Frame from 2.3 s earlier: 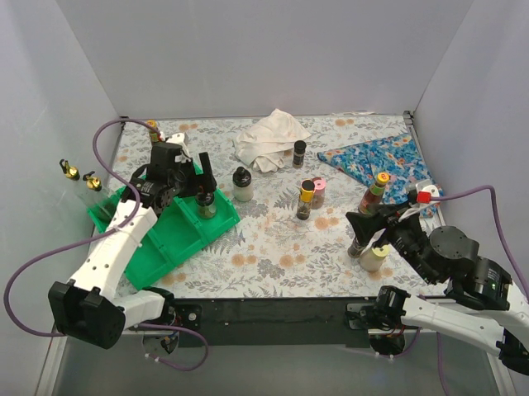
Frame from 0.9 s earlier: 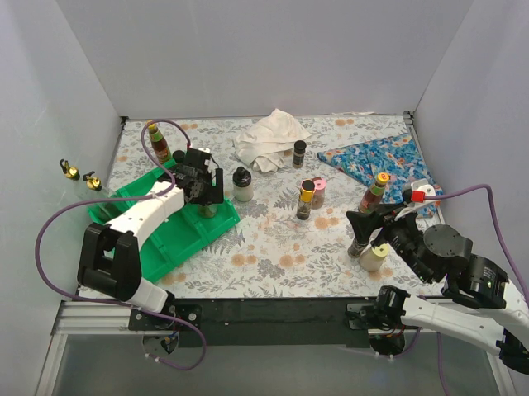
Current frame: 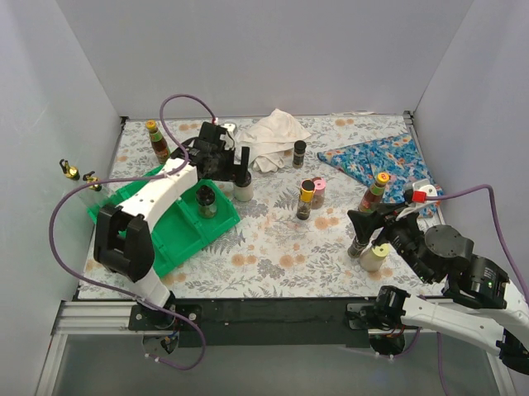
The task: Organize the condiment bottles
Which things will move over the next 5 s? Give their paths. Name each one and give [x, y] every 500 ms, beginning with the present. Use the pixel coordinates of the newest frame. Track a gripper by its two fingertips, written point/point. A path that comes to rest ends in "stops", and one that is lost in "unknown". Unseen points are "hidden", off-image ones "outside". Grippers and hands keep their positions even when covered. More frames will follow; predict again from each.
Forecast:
black-capped jar of white powder: [242, 185] [242, 185] [242, 184] [241, 182] [241, 181] [239, 184] [235, 182] [225, 195] [215, 208] [214, 210] [209, 209]
robot's left gripper: [220, 177]/[248, 180] [232, 184]/[251, 188] [234, 176]/[242, 177] [224, 172]/[252, 176] [232, 172]/[255, 176] [234, 175]/[250, 177] [224, 173]/[243, 177] [208, 199]/[226, 203] [202, 204]/[221, 207] [204, 200]/[222, 202] [197, 199]/[216, 201]

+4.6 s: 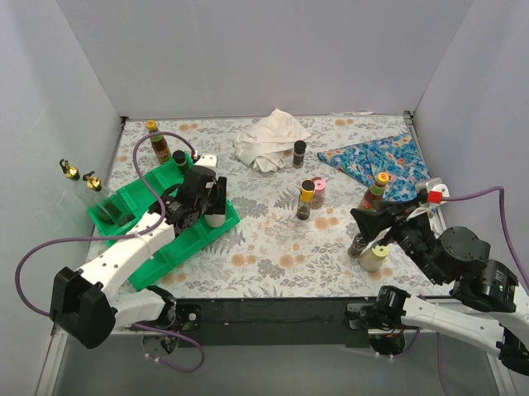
yellow-labelled spice bottle: [305, 200] [305, 200] [305, 200] [305, 200] [305, 200] [305, 200] [305, 200] [305, 200] [299, 188] [249, 159] [166, 148]
robot's left gripper: [203, 200]/[222, 202] [196, 200]/[214, 202] [198, 209]/[218, 210] [195, 190]/[227, 191] [238, 163]/[268, 167] [292, 187]/[319, 200] [296, 187]/[319, 200] [303, 188]/[316, 195] [296, 187]/[308, 194] [249, 137]/[263, 139] [150, 141]/[164, 135]
robot's right gripper: [352, 208]/[371, 201] [354, 208]/[373, 201] [357, 208]/[375, 201] [356, 210]/[374, 202] [358, 211]/[376, 205] [361, 211]/[379, 205] stops

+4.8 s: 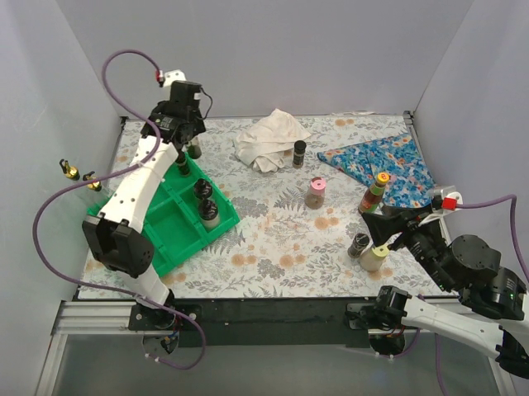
yellow-labelled spice bottle: [190, 138] [154, 161] [150, 182] [150, 188] stops
robot's left gripper: [181, 129]/[194, 125] [137, 158]/[149, 152] [137, 175]/[149, 169] [135, 182]/[147, 175] [136, 185]/[151, 176] [128, 179]/[156, 163] [136, 136]/[164, 121] [146, 142]/[170, 132] [147, 133]/[167, 125] [147, 129]/[163, 124] [151, 128]/[160, 125]
robot's right gripper: [364, 212]/[382, 206] [365, 212]/[383, 206] [365, 212]/[384, 206] [366, 212]/[384, 206] [368, 212]/[386, 206] [368, 212]/[386, 206] [368, 212]/[387, 206] [362, 210]/[381, 205] [359, 205]/[379, 198] stops

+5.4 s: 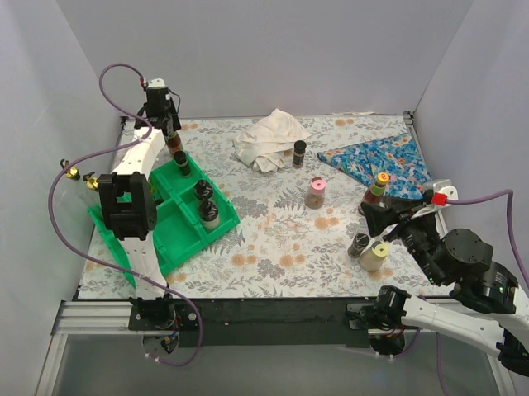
yellow-capped sauce bottle: [173, 138] [196, 136] [179, 136] [168, 178] [164, 201] [168, 215] [171, 219] stops
robot's left gripper: [164, 126]/[174, 124] [188, 119]/[198, 118] [162, 113]/[174, 110] [151, 160]/[163, 156] [147, 190]/[159, 186] [152, 199]/[162, 195] [148, 204]/[168, 195] [152, 179]/[183, 167] [214, 166]/[242, 162] [279, 172]/[308, 175] [303, 178]/[329, 188]
robot's right gripper: [363, 201]/[383, 195] [369, 201]/[389, 196] [369, 201]/[389, 195] [364, 204]/[383, 197] [362, 205]/[380, 199] [359, 205]/[377, 199] [359, 206]/[377, 199] [358, 207]/[376, 201] [354, 207]/[371, 202] [356, 206]/[372, 201] [369, 205]/[385, 201]

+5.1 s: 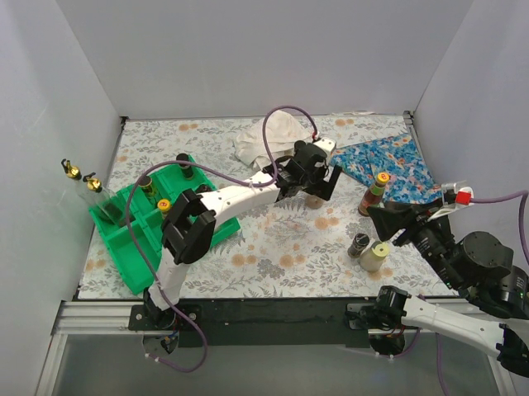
pink-lidded spice jar: [316, 193] [307, 190] [298, 187] hidden hidden hidden hidden [131, 244] [131, 250] hidden [135, 247]
robot's left gripper: [306, 179]/[330, 190] [311, 182]/[323, 188] [295, 182]/[308, 185] [245, 166]/[260, 160] [148, 171]/[160, 158] [109, 200]/[121, 186] [116, 228]/[124, 213] [115, 247]/[122, 233] [118, 251]/[125, 238] [121, 241]/[126, 226] [122, 247]/[128, 234]

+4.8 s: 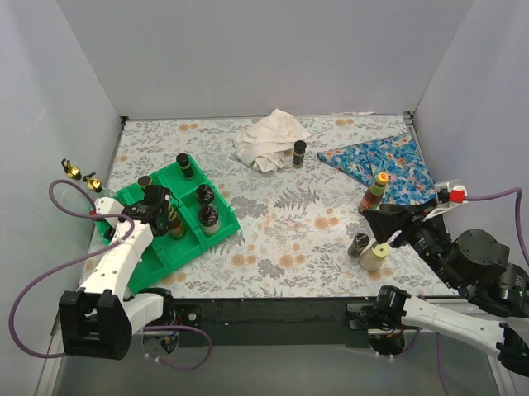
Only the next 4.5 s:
robot's left gripper: [121, 243]/[127, 229] [117, 252]/[128, 225] [108, 207]/[122, 174] [165, 154]/[189, 136] [245, 167]/[272, 167] [314, 205]/[338, 221] [347, 225]/[363, 246] [353, 228]/[367, 248] [357, 231]/[367, 245] [356, 231]/[364, 242]
robot's right gripper: [365, 209]/[380, 204] [366, 208]/[381, 203] [363, 209]/[378, 204] [361, 209]/[376, 205] [353, 212]/[368, 210] [382, 196]/[395, 195] [392, 190]/[404, 189] [400, 189]/[412, 188] stops

